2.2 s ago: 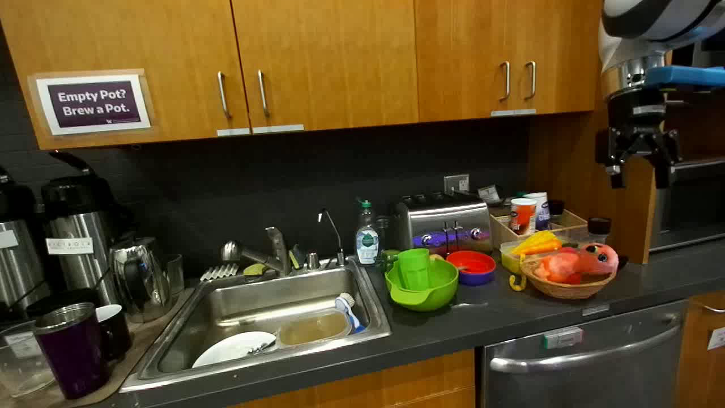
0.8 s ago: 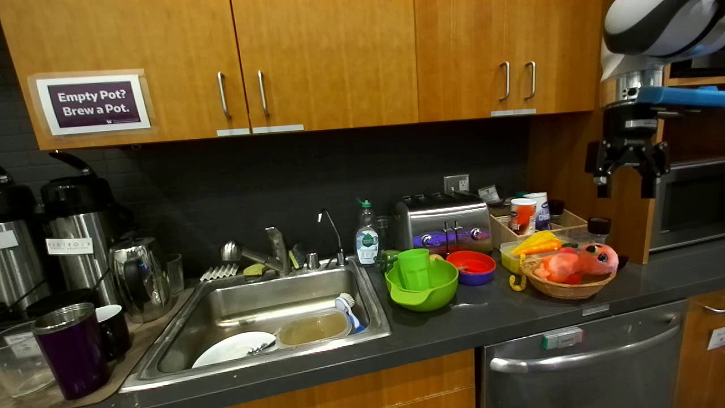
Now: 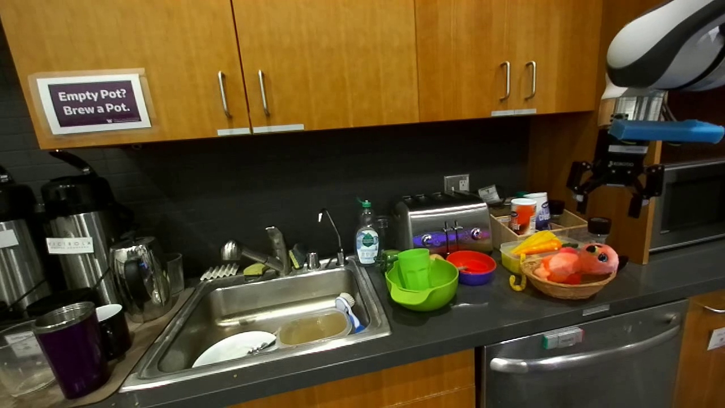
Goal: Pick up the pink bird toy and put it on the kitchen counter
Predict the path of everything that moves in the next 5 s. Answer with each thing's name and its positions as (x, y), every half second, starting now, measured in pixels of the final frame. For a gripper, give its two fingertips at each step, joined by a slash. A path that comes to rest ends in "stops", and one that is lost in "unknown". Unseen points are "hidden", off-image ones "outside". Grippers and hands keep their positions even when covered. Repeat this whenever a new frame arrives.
gripper: (629, 218)/(581, 214) (634, 221)/(585, 218) (616, 218)/(566, 209) (579, 218)/(536, 202) (584, 232)/(545, 217) (593, 237)/(551, 223) (590, 234)/(555, 219) (589, 236)/(562, 221) (591, 242)/(566, 227) (591, 241)/(567, 227) (592, 240)/(575, 227)

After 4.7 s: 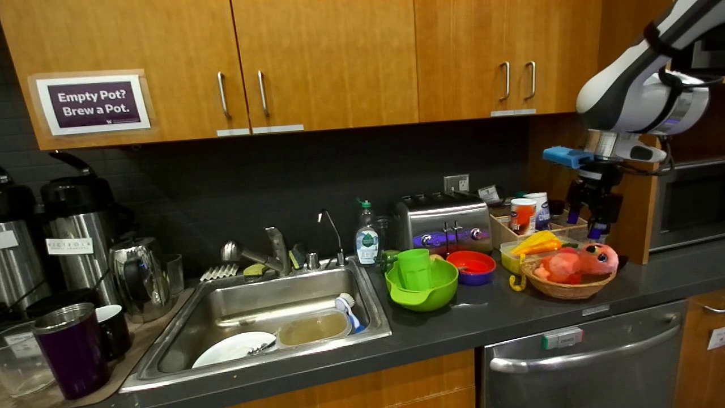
gripper: (592, 238)/(571, 225) (594, 246)/(579, 235) (595, 254)/(580, 245) (593, 259)/(580, 250) (595, 262)/(581, 252) (590, 262)/(576, 252) (581, 261)/(566, 251) (586, 263)/(570, 252) (581, 265)/(566, 253) (581, 271)/(567, 259) (575, 271)/(568, 265)

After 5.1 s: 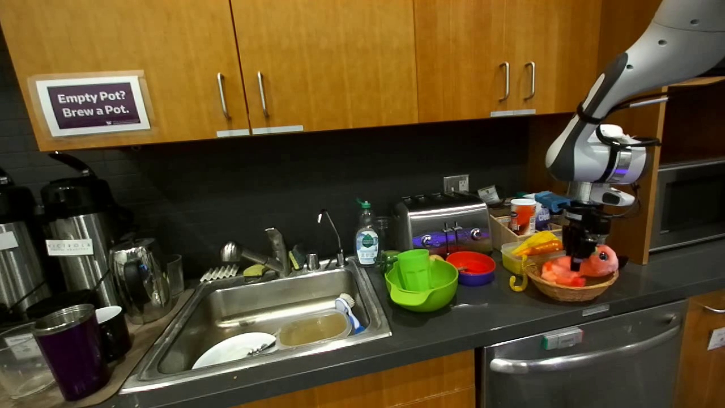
pink bird plush toy: (579, 266) (576, 264) (567, 252) (565, 227) (578, 211) (597, 219) (616, 227) (624, 231) (619, 230) (605, 231) (573, 236)
gripper: (574, 270)/(569, 266) (571, 266)/(568, 264) (564, 251)/(561, 249) (564, 223)/(562, 221) (579, 206)/(577, 203) (597, 204)/(596, 202) (622, 221)/(621, 219) (635, 231)/(634, 229) (635, 230)/(634, 228) (605, 225)/(604, 223) (572, 231)/(570, 228)

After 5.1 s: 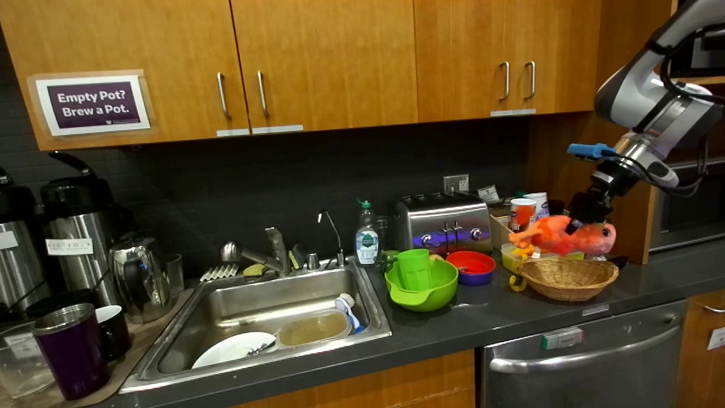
pink bird plush toy: (564, 237) (540, 247) (522, 258) (511, 268) (498, 277) (497, 284) (496, 291) (492, 297) (494, 307) (507, 324) hidden
gripper: (566, 233)/(564, 231) (544, 244)/(540, 242) (525, 253)/(521, 251) (515, 263)/(510, 261) (502, 270)/(496, 268) (500, 280)/(495, 278) (499, 288)/(494, 286) (497, 288)/(492, 286) (498, 288)/(485, 283) (505, 283)/(480, 275) (501, 277)/(477, 269)

